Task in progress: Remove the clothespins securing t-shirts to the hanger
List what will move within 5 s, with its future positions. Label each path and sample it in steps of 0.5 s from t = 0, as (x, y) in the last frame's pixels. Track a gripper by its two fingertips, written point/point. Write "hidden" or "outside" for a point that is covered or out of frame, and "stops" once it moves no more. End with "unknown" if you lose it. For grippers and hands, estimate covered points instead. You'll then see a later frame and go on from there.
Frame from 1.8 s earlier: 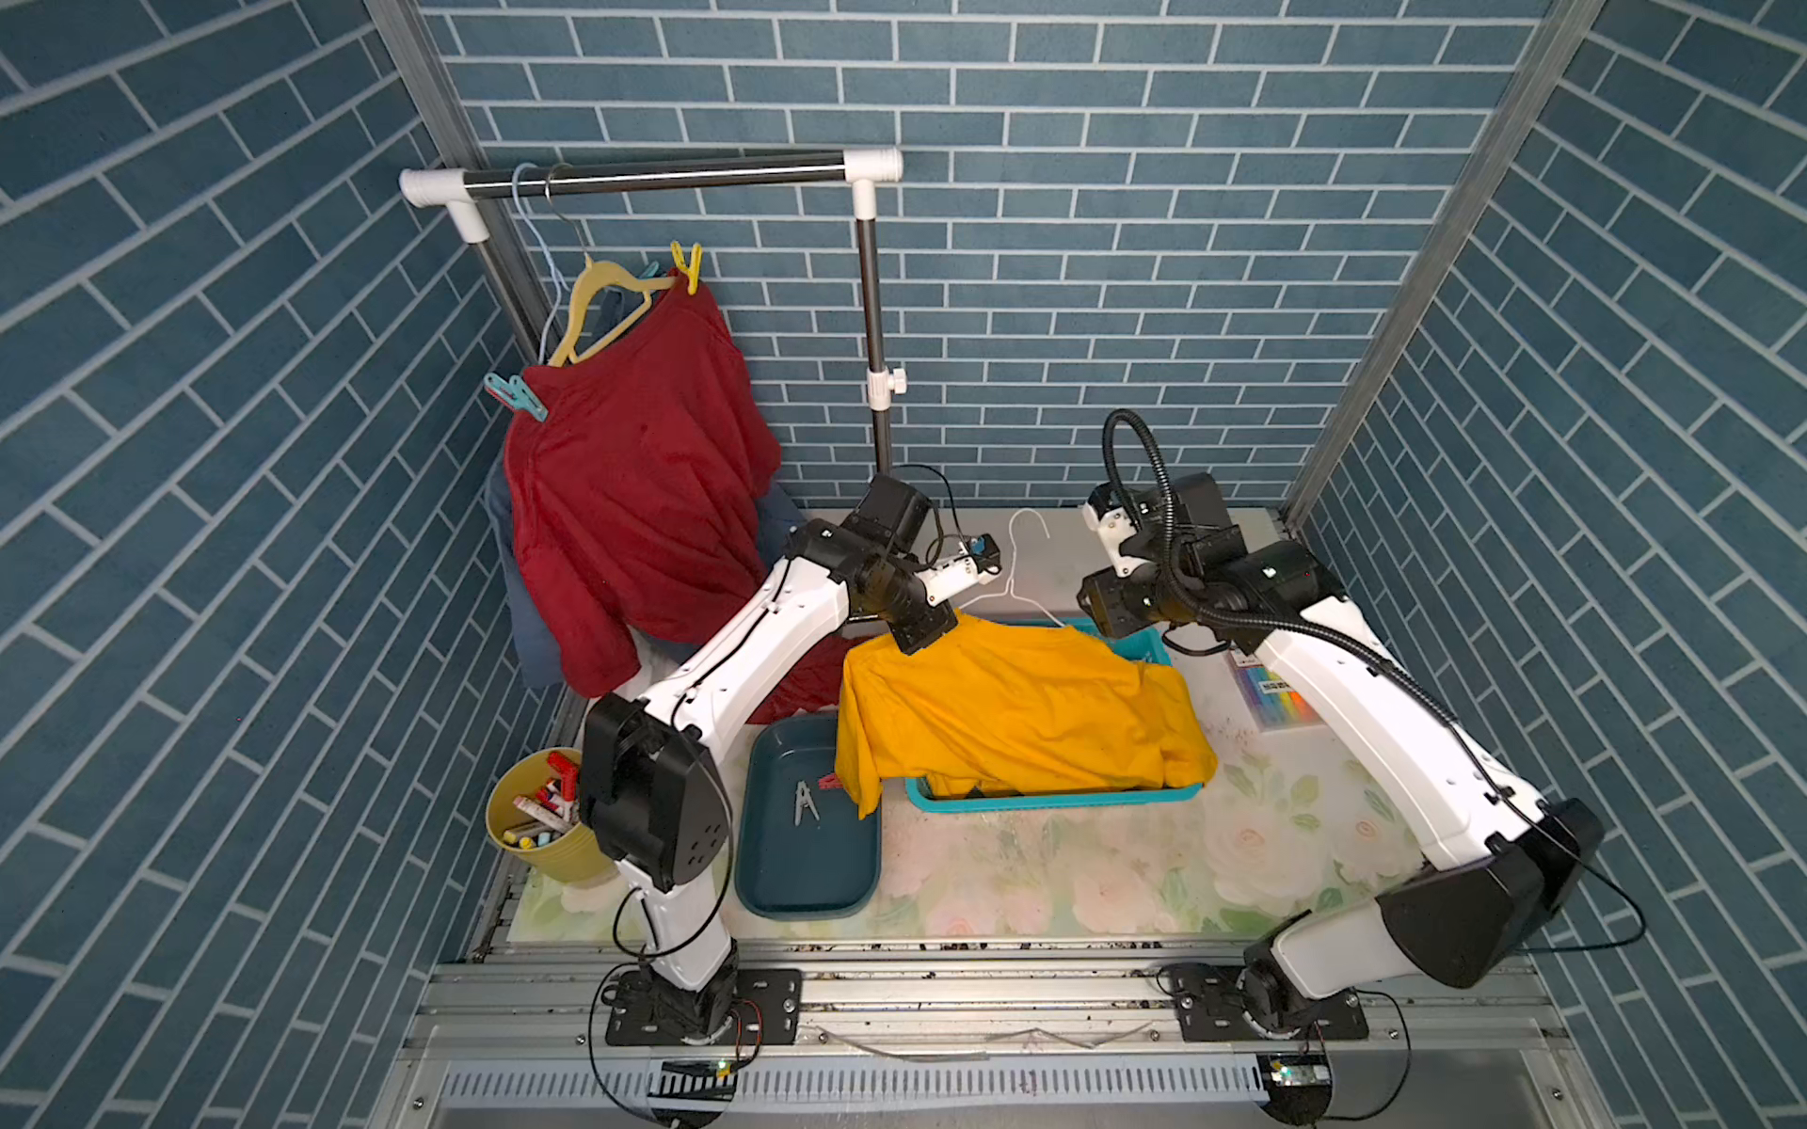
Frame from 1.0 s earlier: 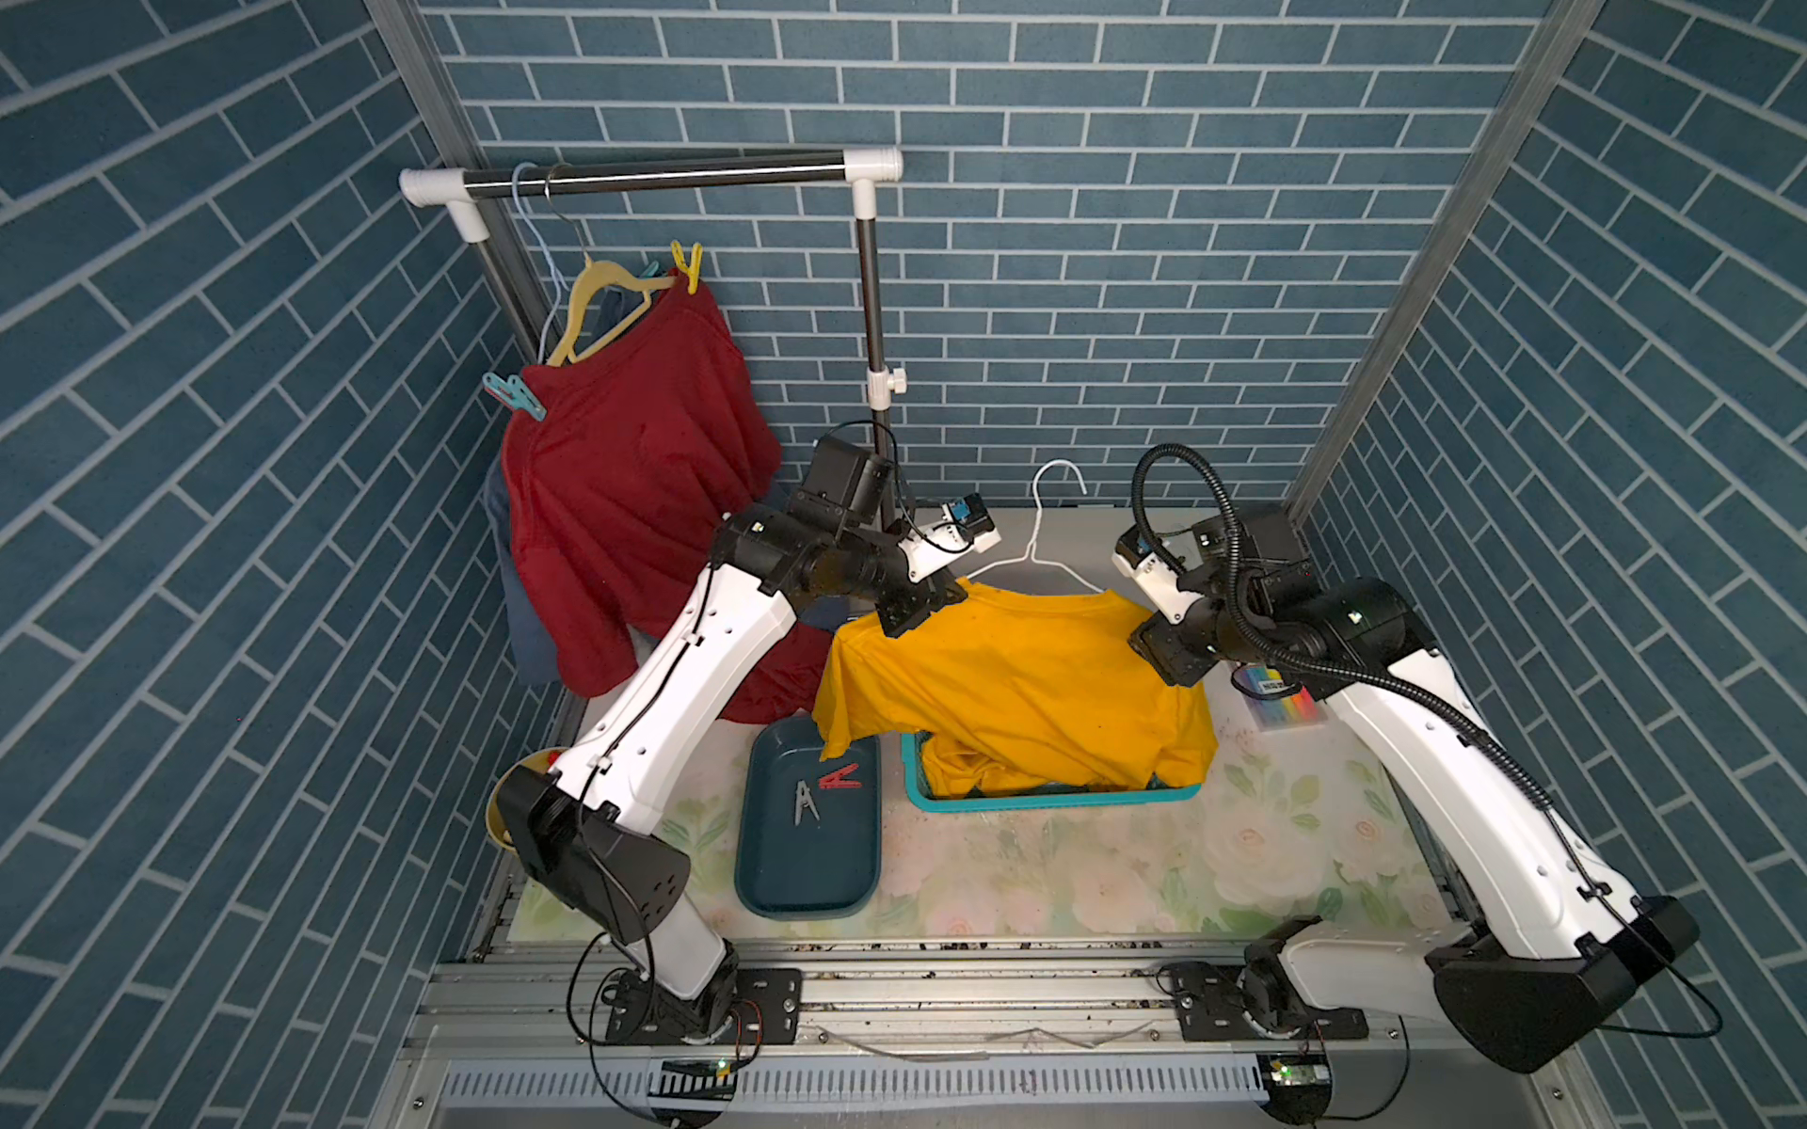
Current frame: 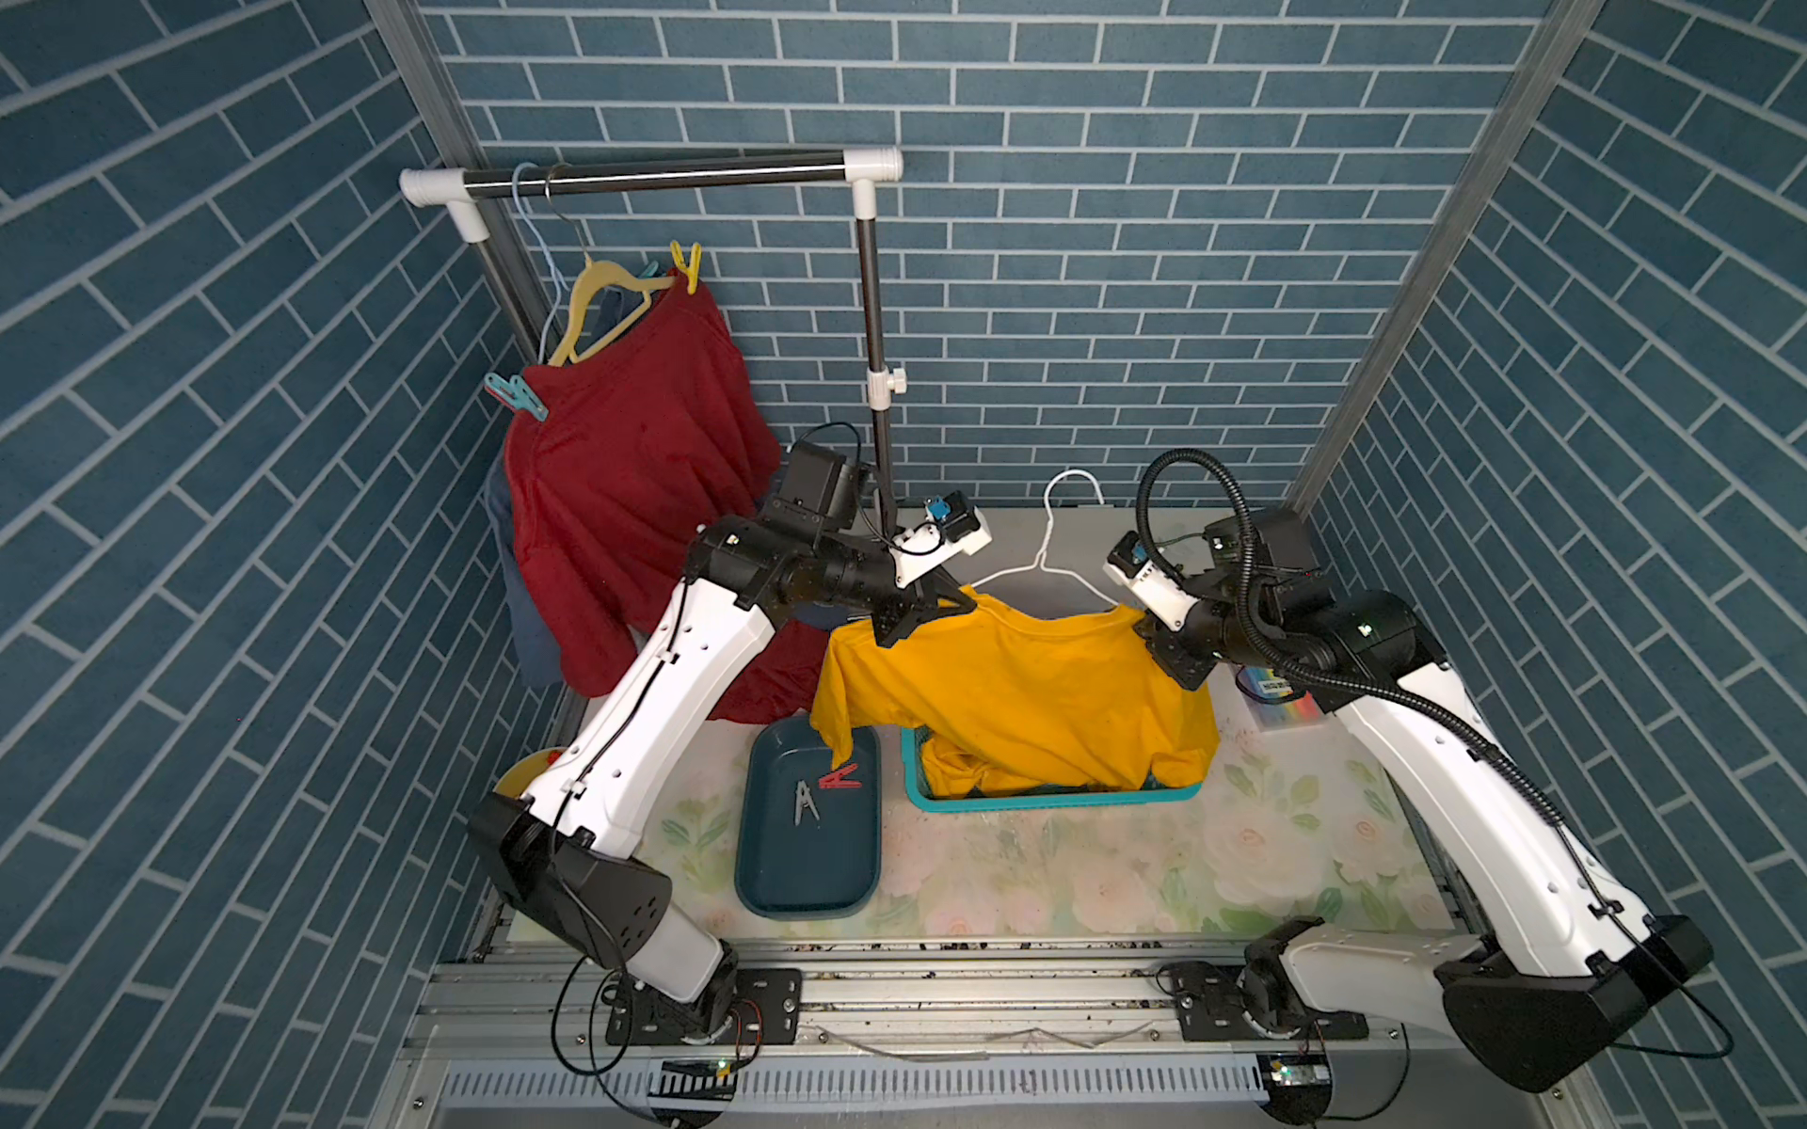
yellow t-shirt: (1022, 694) (1028, 697) (1041, 687) (1074, 656) (1090, 647) stops
white wire hanger: (1042, 593) (1053, 601) (1076, 587) (1147, 549) (1163, 543) (1161, 554) (1158, 565) (1166, 564) (1175, 560) (1179, 552) (1169, 531)
left gripper: (971, 610)/(977, 601) (985, 621)/(991, 612) (994, 613)/(999, 605) (984, 607)/(988, 599) (940, 621)/(945, 612) (931, 614)/(937, 606) (922, 608)/(928, 600) (914, 608)/(919, 599) (905, 609)/(911, 601) stops
right gripper: (1132, 627)/(1141, 618) (1093, 607)/(1101, 598) (1111, 606)/(1119, 597) (1175, 611)/(1183, 603) (1188, 608)/(1197, 599) (1186, 619)/(1194, 610) (1184, 630)/(1192, 622) (1192, 630)/(1201, 622) (1203, 627)/(1212, 619) (1212, 619)/(1221, 610) (1217, 598)/(1225, 590)

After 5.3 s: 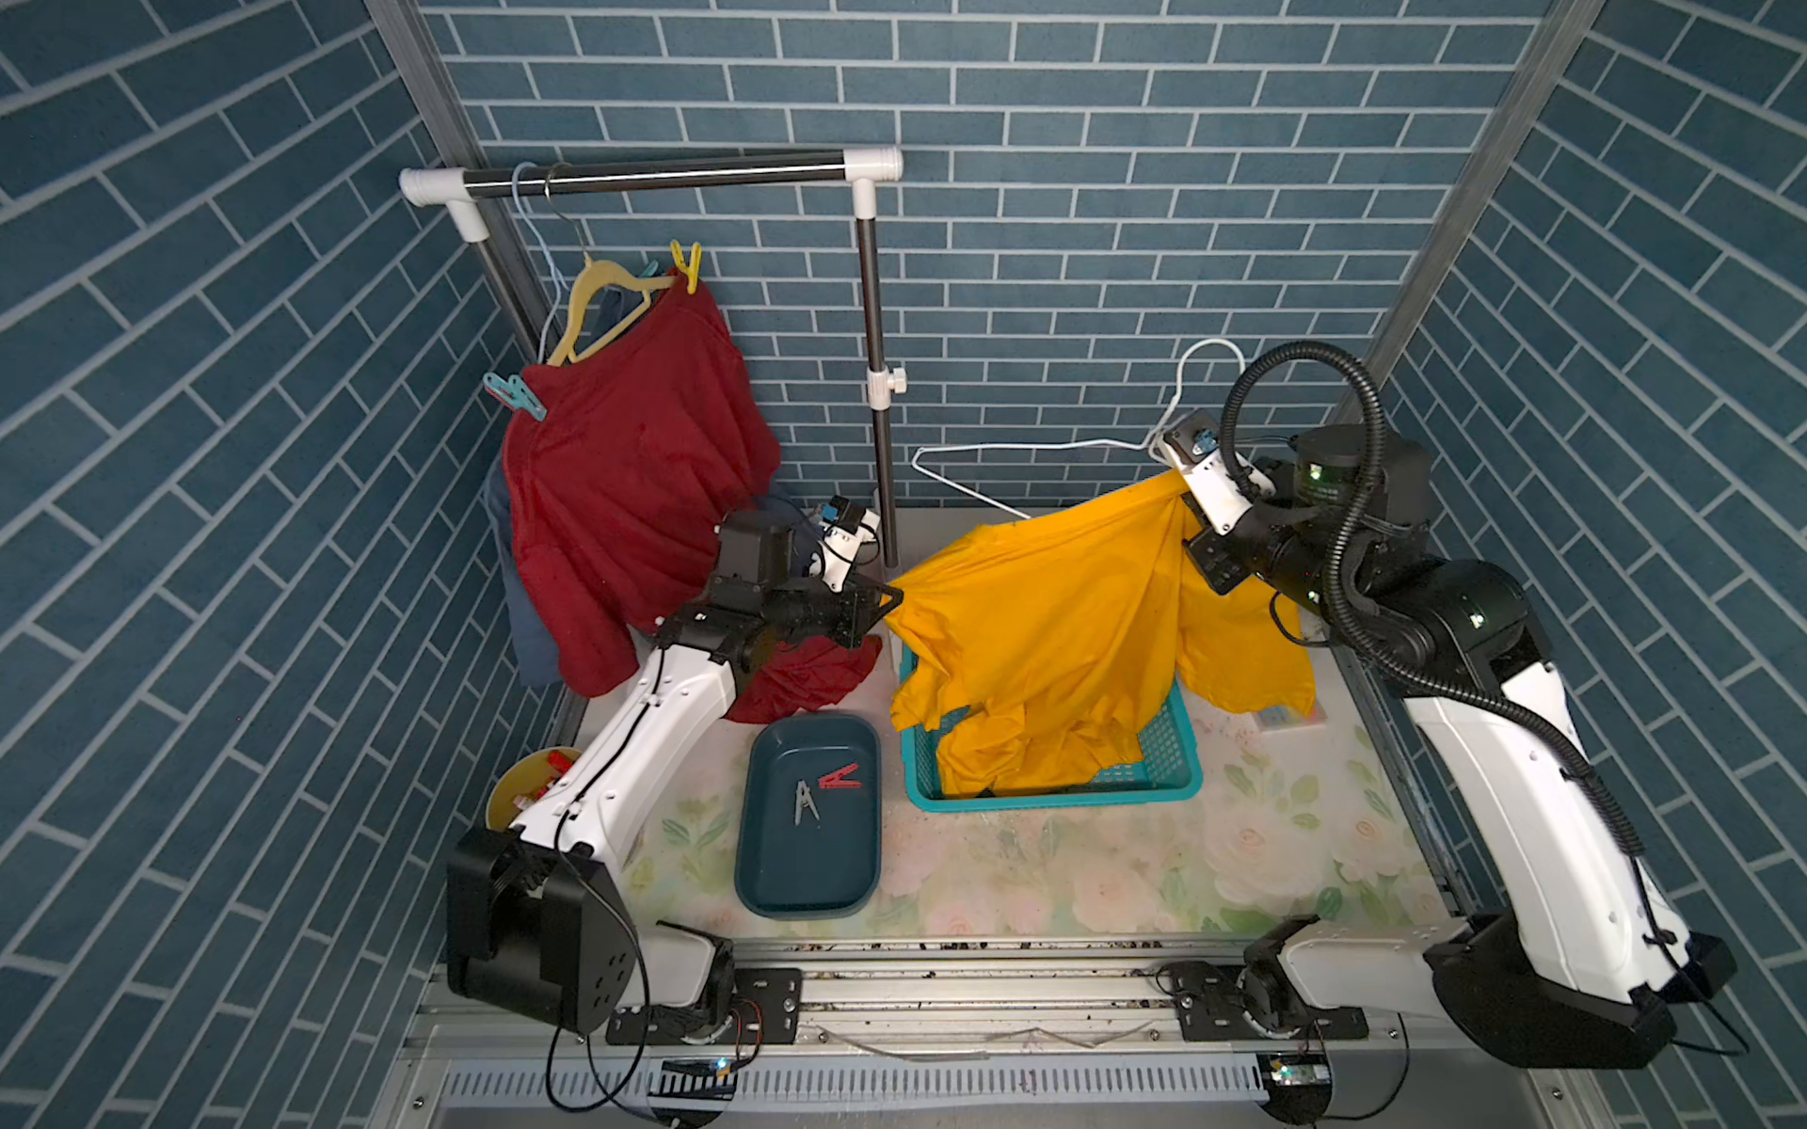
yellow t-shirt: (1084, 627) (1110, 644) (1086, 661) (1063, 678) (1047, 693) (1054, 702) (1053, 707) (1046, 719) (1039, 734) stops
white wire hanger: (1121, 485) (1087, 483) (1048, 521) (1008, 559) (979, 593) (991, 603) (987, 614) (969, 618) (944, 616) (890, 604) (836, 593)
left gripper: (901, 601)/(903, 593) (892, 618)/(895, 598) (902, 596)/(899, 577) (912, 574)/(903, 556) (935, 561)/(919, 544) (968, 585)/(955, 572) (959, 604)/(954, 594) (942, 611)/(939, 602) (922, 611)/(919, 603) (889, 606)/(886, 598) (855, 601)/(853, 593)
right gripper: (1180, 545)/(1189, 536) (1143, 533)/(1152, 525) (1100, 554)/(1109, 545) (1057, 574)/(1065, 565) (1024, 594)/(1032, 585) (1038, 605)/(1046, 596) (1034, 614)/(1043, 605) (1046, 633)/(1054, 624) (1071, 649)/(1080, 640) (1073, 634)/(1086, 622) (1076, 618)/(1093, 604)

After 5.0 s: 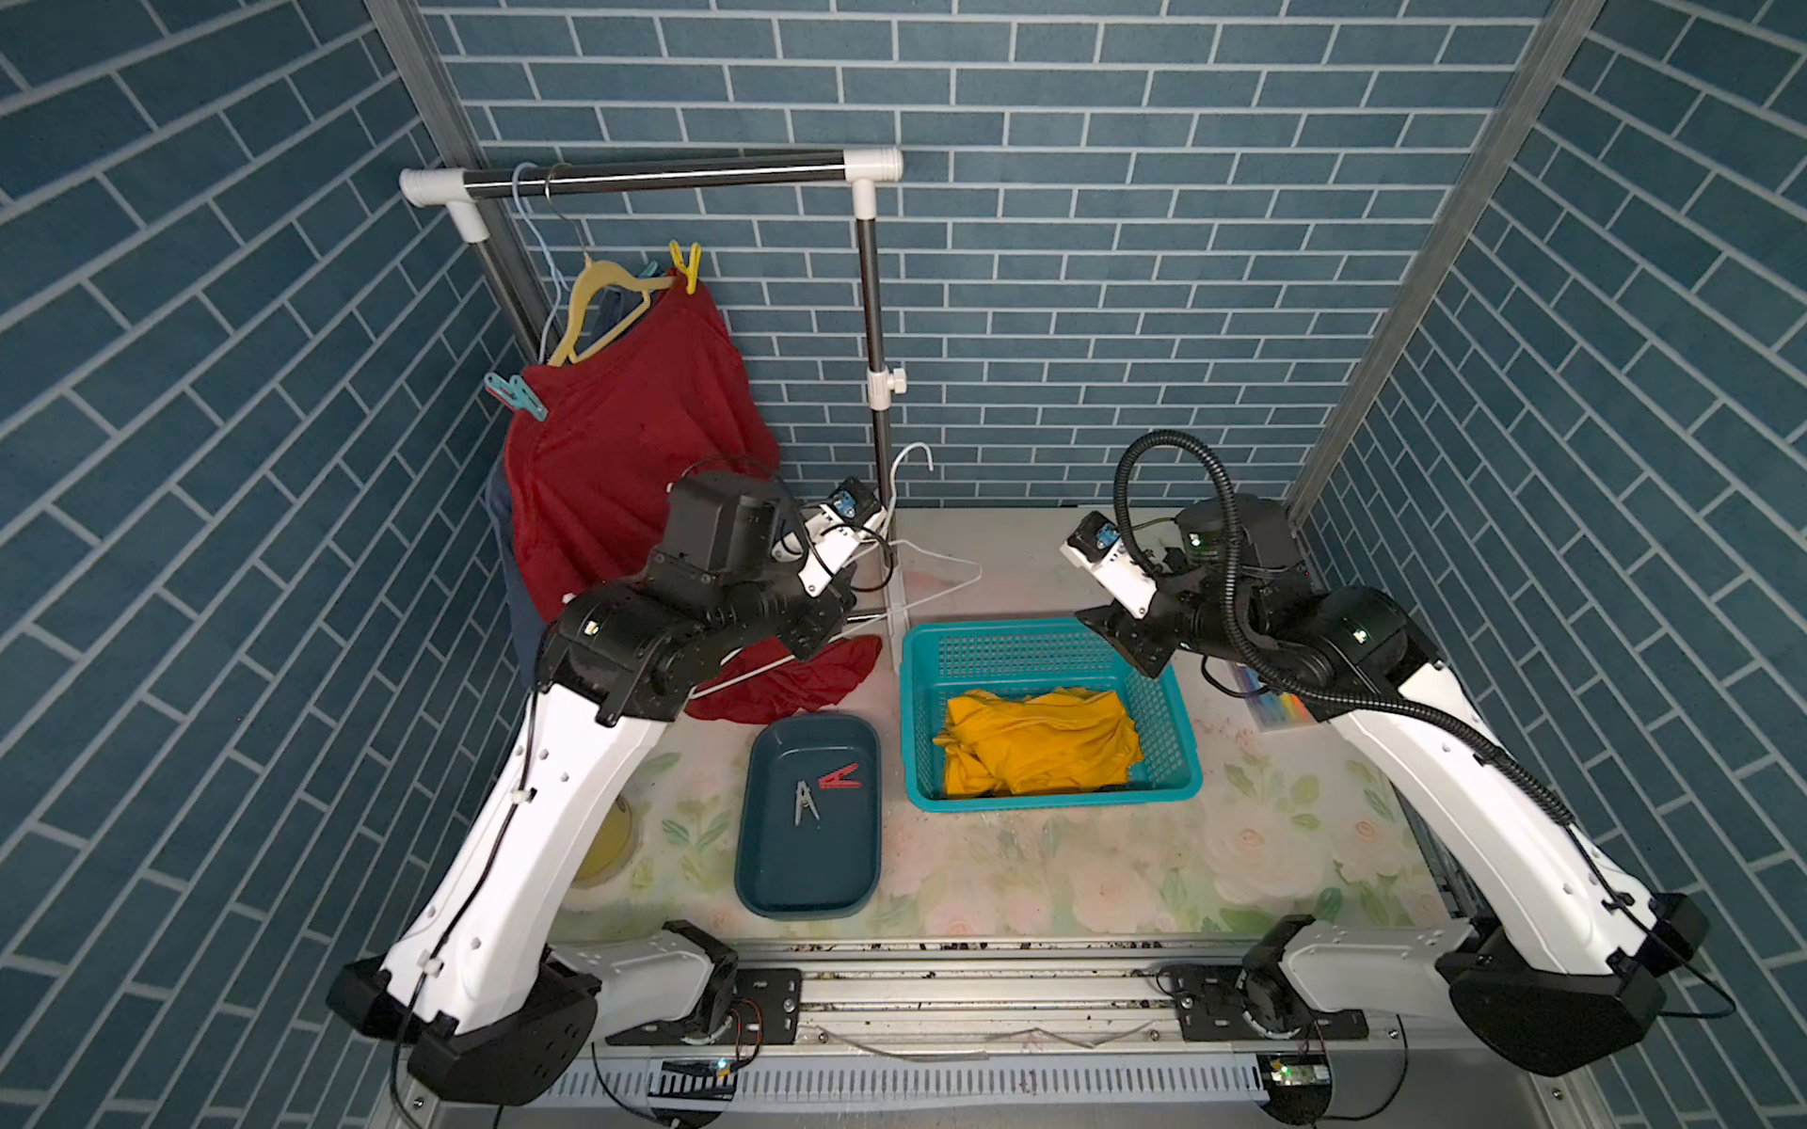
white wire hanger: (836, 593) (728, 536) (757, 395) (765, 310) (819, 296) (841, 287) (835, 294) (825, 310) (827, 325) (841, 326) (852, 316)
left gripper: (855, 601)/(853, 593) (759, 533)/(754, 525) (776, 395)/(771, 387) (788, 325)/(782, 316) (823, 325)/(817, 316) (837, 313)/(831, 305) (848, 317)/(833, 309) (801, 366)/(776, 361) (695, 421)/(664, 416) (599, 435)/(571, 428) (587, 409)/(570, 401)
right gripper: (1076, 618)/(1093, 604) (1067, 618)/(1084, 604) (1090, 618)/(1107, 604) (1101, 610)/(1118, 596) (1120, 586)/(1137, 574) (1124, 577)/(1141, 566) (1124, 569)/(1141, 558) (1114, 560)/(1131, 549) (1104, 559)/(1121, 548) stops

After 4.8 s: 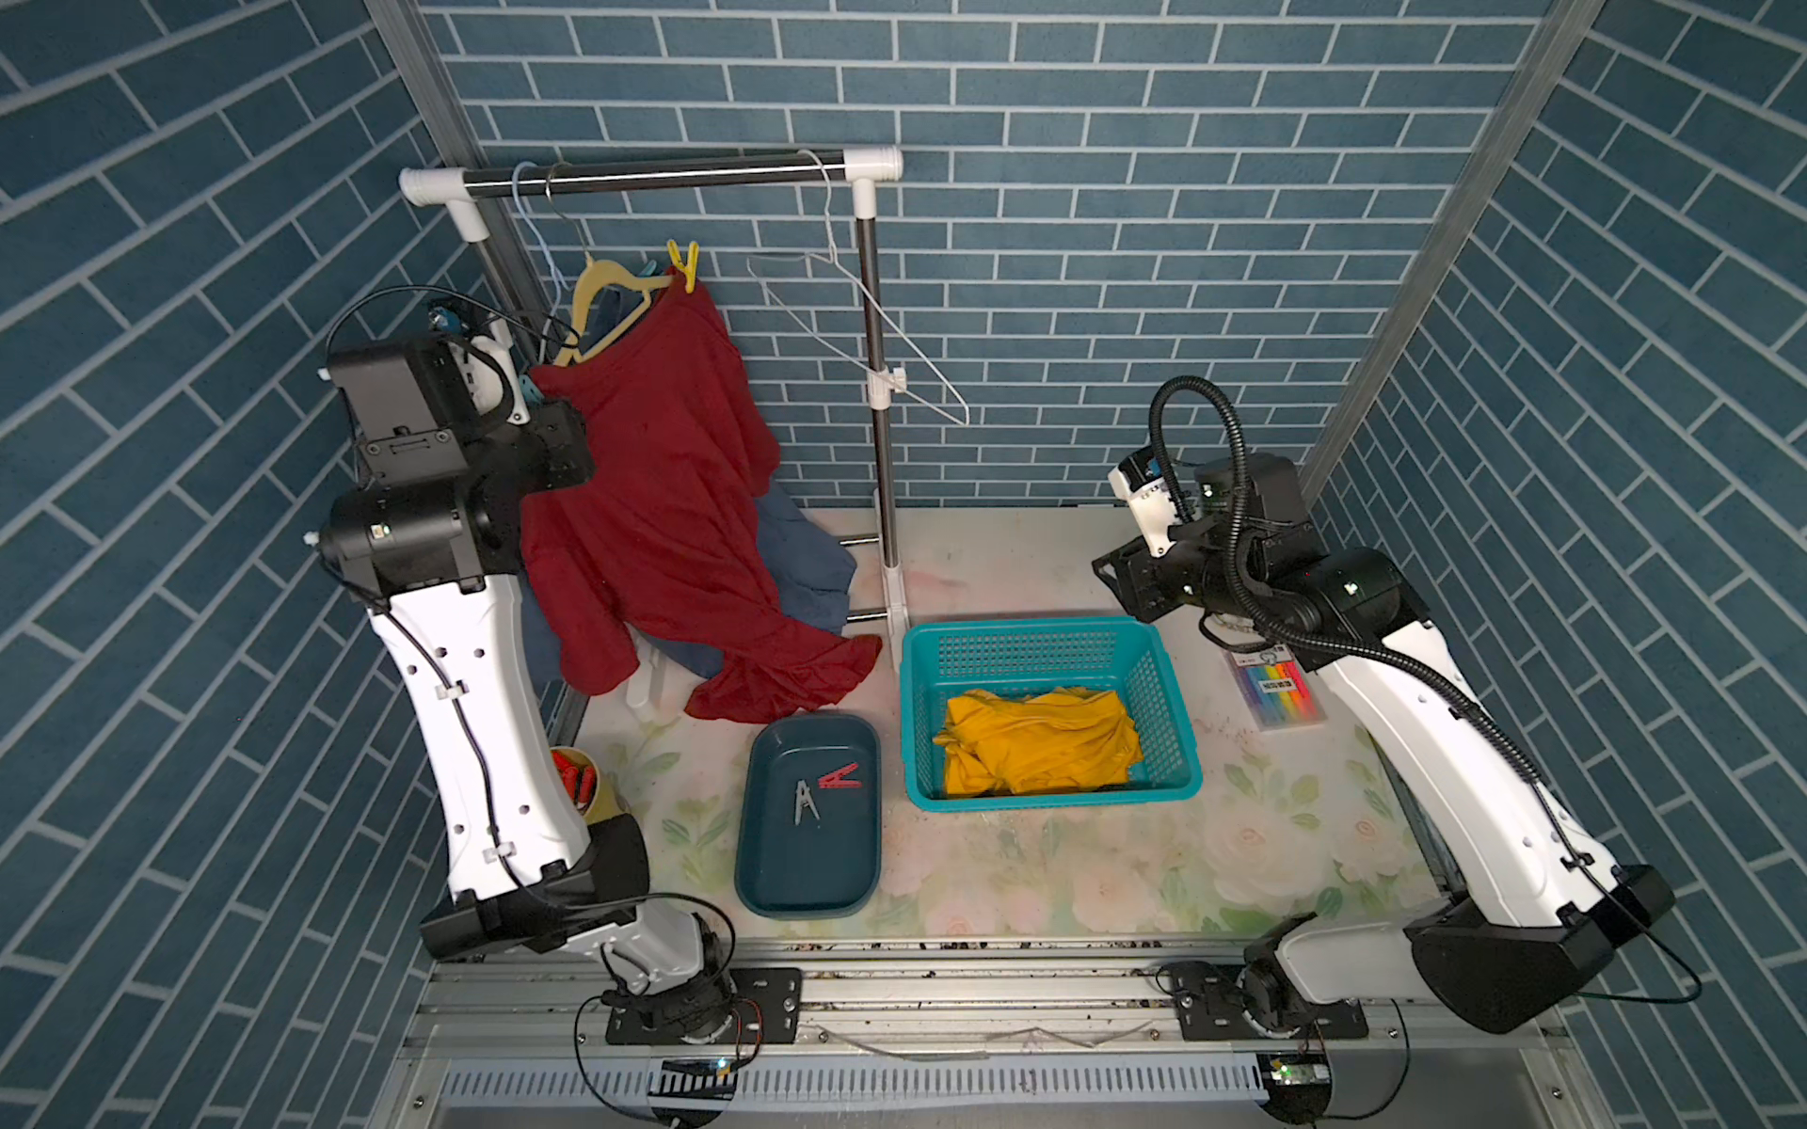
white wire hanger: (853, 316) (851, 316) (842, 317) (812, 321) (819, 321) (819, 331) (814, 333) (809, 338) (862, 316) hidden (826, 329)
red t-shirt: (664, 511) (678, 497) (691, 488) (697, 503) (691, 521) (670, 546) (657, 548) (628, 432) (700, 318) (844, 338) (1031, 487)
yellow plastic hanger: (604, 305) (606, 277) (611, 261) (627, 296) (622, 321) (595, 343) (565, 336) (514, 175) (518, 32) (673, 64) (1063, 286)
teal clothespin: (522, 390) (540, 377) (556, 375) (567, 418) (561, 461) (545, 507) (522, 539) (449, 495) (409, 356) (538, 322) (874, 402)
yellow clothespin: (683, 262) (675, 231) (674, 209) (695, 226) (689, 241) (663, 247) (629, 217) hidden hidden hidden (1245, 231)
left gripper: (579, 409)/(559, 401) (599, 409)/(586, 401) (618, 417)/(610, 409) (630, 457)/(622, 452) (628, 498)/(620, 493) (608, 535)/(597, 529) (591, 558)/(579, 552) (562, 498)/(549, 493) (577, 372)/(560, 360) (678, 361)/(666, 348) (926, 461)/(923, 452)
right gripper: (1090, 564)/(1110, 553) (1099, 574)/(1119, 563) (1109, 582)/(1129, 571) (1119, 584)/(1139, 573) (1128, 583)/(1149, 573) (1150, 579)/(1175, 571) (1159, 576)/(1185, 568) (1165, 569)/(1190, 561) (1171, 570)/(1196, 561) (1191, 572)/(1217, 563) (1232, 571)/(1266, 562)

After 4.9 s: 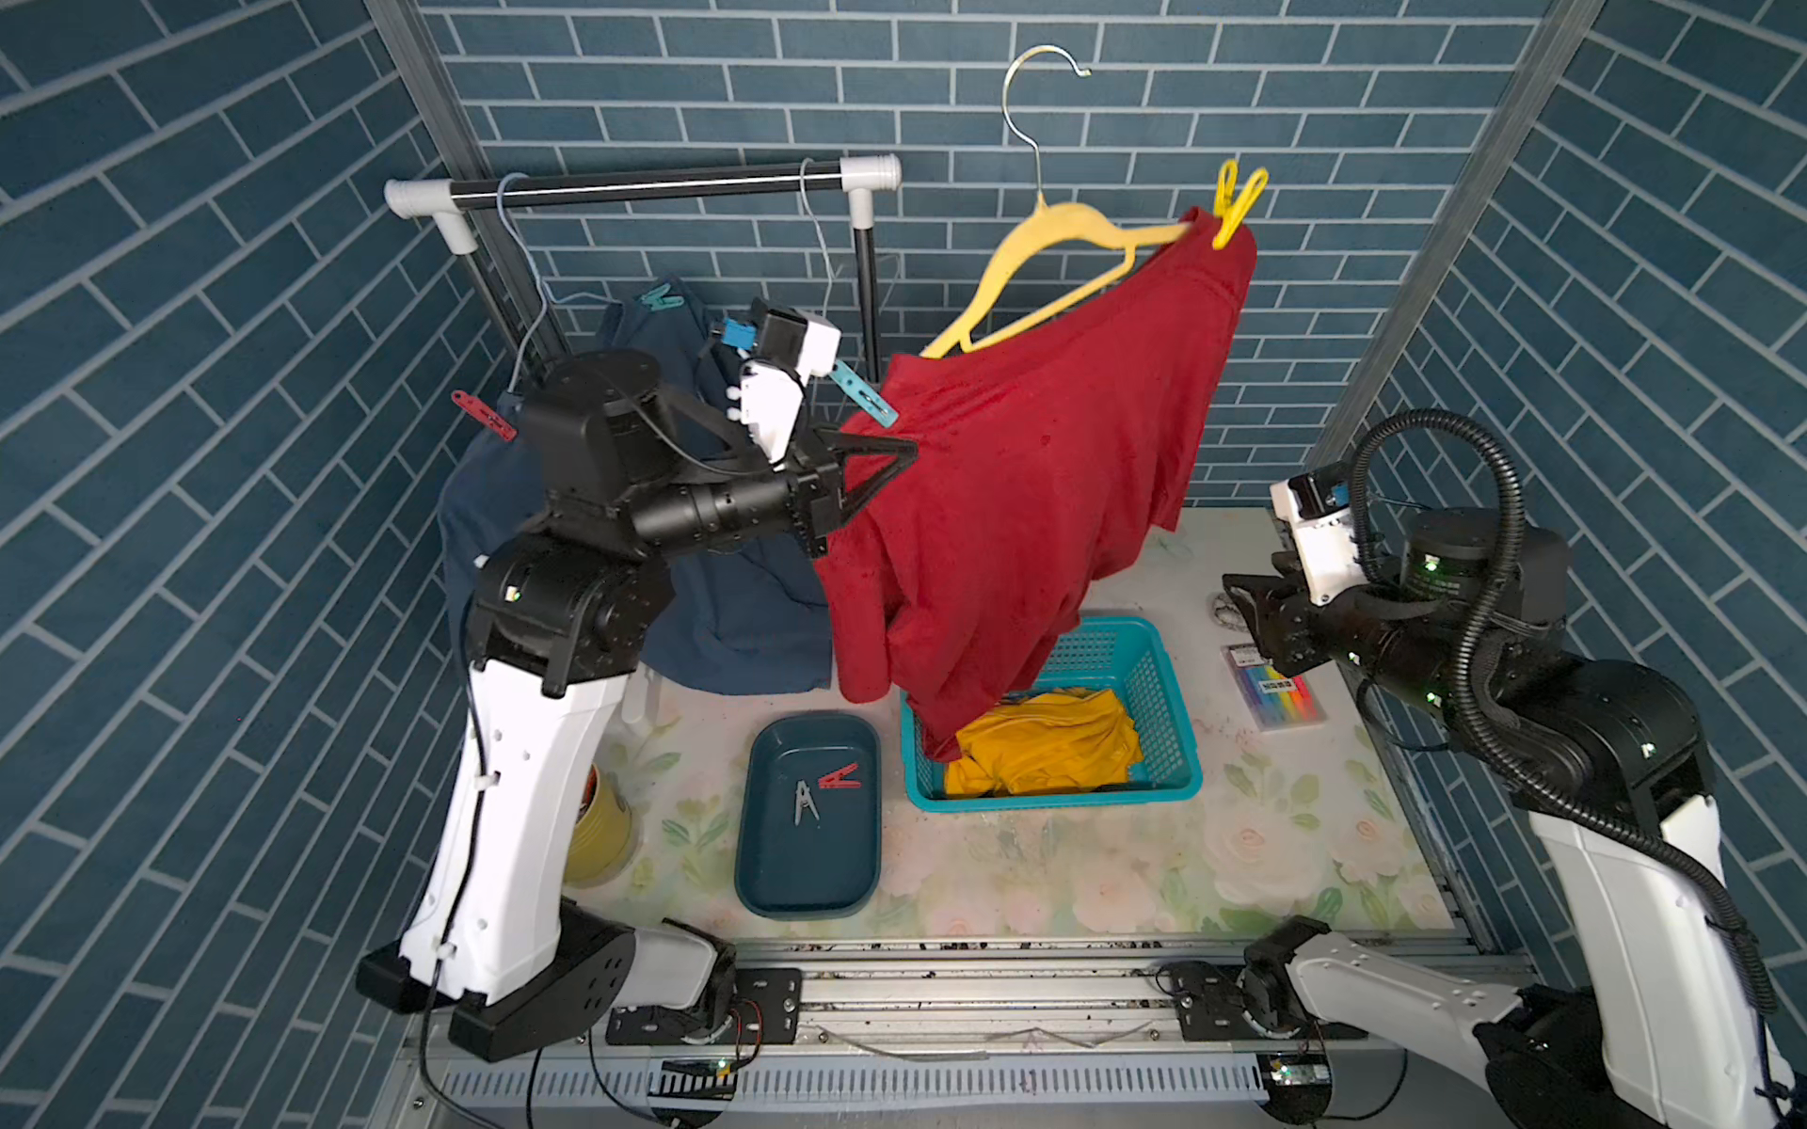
red t-shirt: (1025, 471) (1056, 548) (1056, 576) (1056, 604) (1048, 623) (1042, 630) (1056, 638) stops
yellow plastic hanger: (1050, 265) (1115, 370) (1115, 407) (1115, 444) (1107, 470) (1100, 482) (1113, 495) (1118, 502) stops
teal clothespin: (861, 392) (926, 440) (939, 470) (952, 499) (957, 522) (959, 541) (978, 568) (990, 582) (993, 589) (983, 592) (952, 590)
yellow clothespin: (1237, 200) (1276, 356) hidden hidden hidden hidden (1273, 437) stops
left gripper: (918, 452)/(915, 443) (957, 497)/(954, 488) (967, 524)/(964, 515) (977, 551)/(974, 543) (978, 572)/(975, 563) (975, 576)/(963, 558) (984, 570)/(951, 528) (1005, 566)/(968, 528) (1009, 571)/(988, 549) (992, 567)/(987, 555) (940, 590)/(934, 580)
right gripper: (1223, 579)/(1254, 570) (1268, 539)/(1316, 528) (1211, 492)/(1255, 479) (1155, 446)/(1194, 430) (1116, 420)/(1144, 406) (1112, 428)/(1125, 419) (1118, 439)/(1128, 430) (1120, 447)/(1128, 438) stops

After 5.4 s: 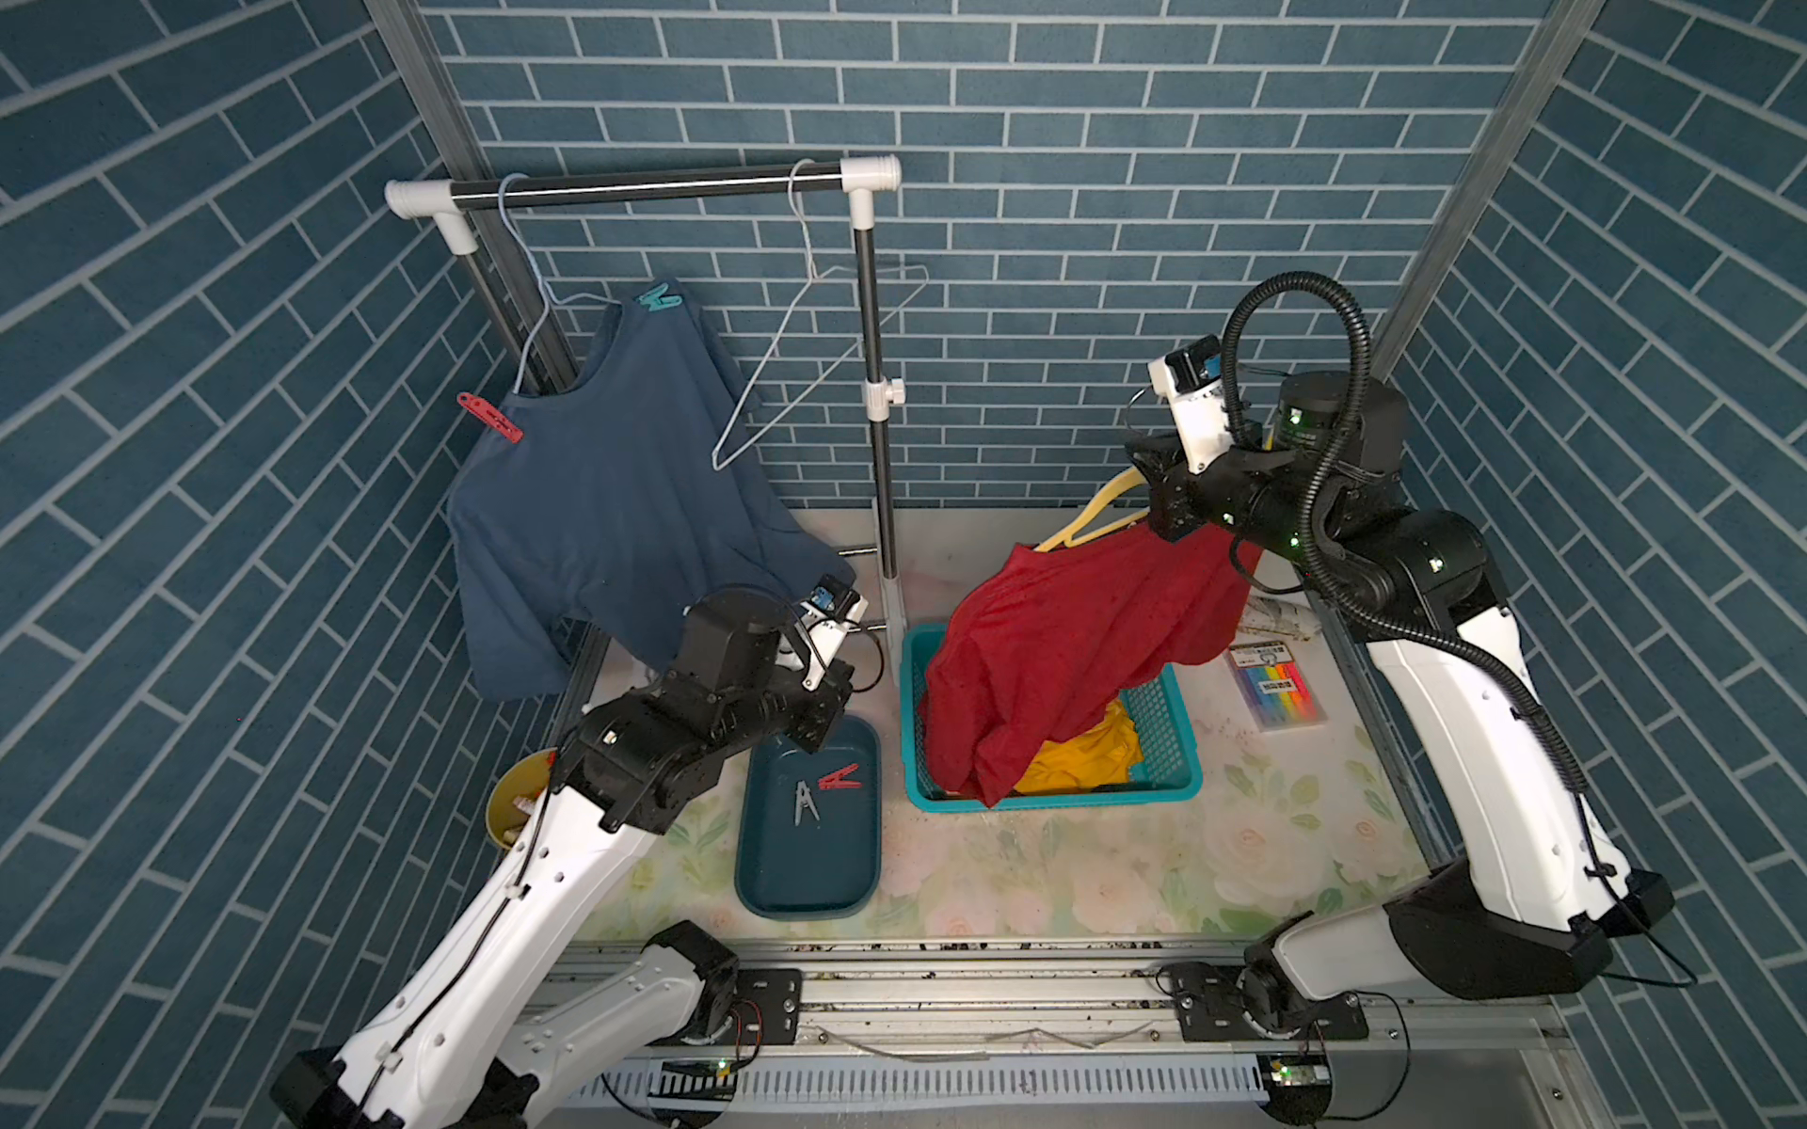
red t-shirt: (1067, 644) (1067, 644) (1065, 644) (1065, 646) (1066, 652) (1054, 654) (1032, 653) (1010, 652) (998, 668) stops
yellow plastic hanger: (1124, 502) (1121, 502) (1119, 505) (1120, 510) (1127, 515) (1108, 521) (1073, 529) (1038, 537) (1010, 562) (998, 570) (995, 570)
yellow clothespin: hidden hidden hidden hidden hidden hidden hidden (1200, 517) (1193, 557) stops
left gripper: (850, 694)/(841, 686) (838, 706)/(820, 695) (838, 706)/(809, 693) (897, 611)/(871, 597) (1048, 551)/(1020, 532) (1090, 536)/(1066, 515) (1049, 540)/(1032, 522) (1008, 544)/(998, 529) (979, 572)/(973, 560) (963, 585)/(957, 574) (958, 585)/(952, 574)
right gripper: (1124, 449)/(1132, 440) (1121, 449)/(1130, 440) (1121, 451)/(1129, 443) (1123, 456)/(1132, 448) (1133, 465)/(1142, 456) (1154, 473)/(1172, 457) (1180, 480)/(1216, 452) (1206, 487)/(1259, 447) (1191, 531)/(1204, 487) (1174, 558)/(1171, 519) (1172, 562)/(1168, 540)

